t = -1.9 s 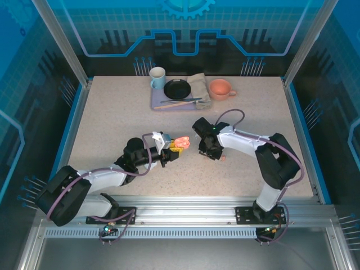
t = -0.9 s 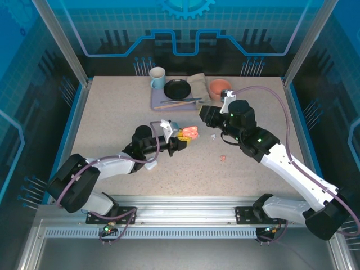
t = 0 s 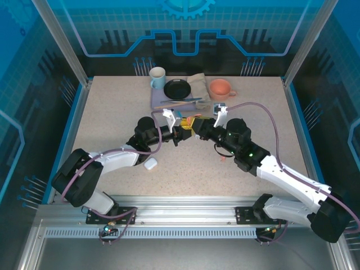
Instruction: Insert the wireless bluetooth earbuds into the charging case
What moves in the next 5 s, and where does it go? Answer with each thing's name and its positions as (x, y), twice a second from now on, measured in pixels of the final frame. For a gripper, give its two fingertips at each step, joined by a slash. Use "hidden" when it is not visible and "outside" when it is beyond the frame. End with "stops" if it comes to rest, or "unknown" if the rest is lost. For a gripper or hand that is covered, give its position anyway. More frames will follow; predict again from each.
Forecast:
robot's right gripper: (192, 119)/(195, 118) (193, 119)/(196, 119) (192, 119)/(194, 119) (193, 120)/(195, 119) (194, 122)/(197, 121) (191, 121)/(193, 120) (191, 122)/(194, 121) (191, 123)/(194, 122) (185, 121)/(194, 120) (189, 115)/(201, 115) (188, 125)/(199, 125)

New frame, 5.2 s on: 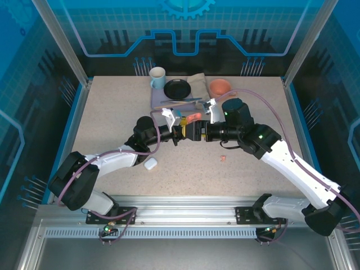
pink charging case: (194, 119) (194, 119) (193, 119) hidden (192, 122) (189, 126) (187, 127) stops
robot's left gripper: (193, 122)/(195, 126) (194, 123)/(195, 126) (194, 123)/(196, 127) (194, 123)/(196, 127) (193, 125)/(195, 128) (188, 129)/(189, 133) stops
robot's right gripper: (184, 131)/(194, 131) (182, 131)/(192, 132) (185, 123)/(195, 124) (186, 119)/(196, 120) (199, 119)/(210, 121) (225, 146)/(239, 150) (219, 154)/(230, 156) (220, 156)/(229, 158) (220, 157)/(228, 158) (220, 157)/(226, 158) (223, 155)/(227, 156)

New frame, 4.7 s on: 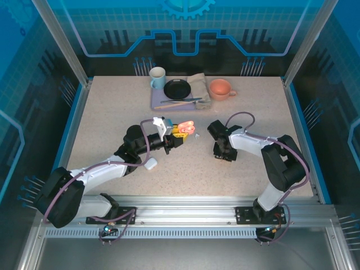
pink charging case: (186, 128) (186, 128) (188, 127) (191, 124) (192, 123) stops
pink earbud: (184, 130) (184, 130) (186, 130) (189, 126) (189, 124) (189, 124) hidden hidden hidden hidden hidden
robot's left gripper: (185, 130)/(187, 134) (185, 130)/(187, 134) (186, 132)/(188, 135) (190, 127)/(192, 130) stops
robot's right gripper: (222, 157)/(226, 158) (223, 149)/(227, 150) (217, 118)/(222, 119) (196, 112)/(201, 110) (193, 118)/(197, 115) (196, 117)/(200, 115) (197, 119)/(200, 117) (194, 122)/(197, 120) (192, 124)/(198, 119) (199, 115)/(210, 111) (232, 137)/(244, 142)

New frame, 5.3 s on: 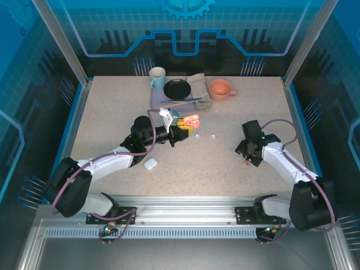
pink earbud: (246, 164) (245, 164) (235, 163) (229, 163) stops
robot's right gripper: (241, 151)/(252, 159) (240, 154)/(250, 161) (226, 156)/(236, 163) (228, 155)/(238, 162) (225, 156)/(236, 162) (225, 158)/(235, 163) (229, 162)/(237, 166) (227, 161)/(236, 164) (227, 162)/(235, 164) stops

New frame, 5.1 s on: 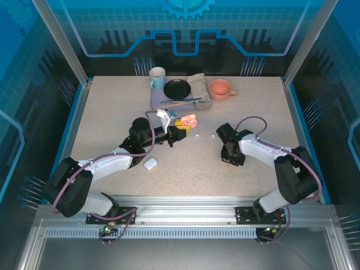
pink charging case: (189, 121) (190, 122) (192, 123) (193, 121) (194, 119) (195, 116) stops
pink earbud: (187, 123) (188, 124) (189, 125) (191, 123) (192, 121) (193, 118) (193, 117) (193, 117) hidden hidden hidden
robot's left gripper: (188, 124)/(190, 127) (188, 124)/(190, 127) (189, 127)/(191, 131) (194, 121)/(195, 125) (194, 120)/(196, 123) stops
robot's right gripper: (229, 160)/(233, 162) (225, 143)/(229, 144) (215, 106)/(220, 107) (199, 105)/(203, 103) (198, 109)/(203, 107) (200, 110)/(204, 107) (200, 113)/(203, 110) (199, 112)/(203, 110) (197, 115)/(200, 113) (194, 117)/(203, 111) (204, 104)/(218, 100)

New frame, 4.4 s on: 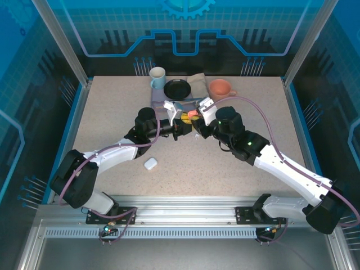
pink charging case: (195, 116) (196, 116) (196, 117) (197, 119) (197, 119) (190, 118) (182, 124) (178, 129) (178, 130) hidden (178, 130)
robot's left gripper: (195, 119)/(197, 122) (194, 118)/(196, 121) (196, 120)/(197, 123) (197, 121)/(199, 124) (197, 121)/(199, 124) (193, 118)/(195, 120) (175, 129)/(178, 128) (174, 133)/(181, 129) (159, 129)/(174, 122) (129, 117)/(145, 108) (107, 128)/(119, 113)
robot's right gripper: (194, 117)/(201, 112) (202, 106)/(216, 101) (201, 96)/(214, 94) (189, 108)/(197, 106) (188, 117)/(195, 115) (205, 113)/(214, 114) (210, 121)/(220, 123) (208, 123)/(219, 125) (199, 130)/(210, 131) (161, 152)/(174, 147) (146, 171)/(158, 159)

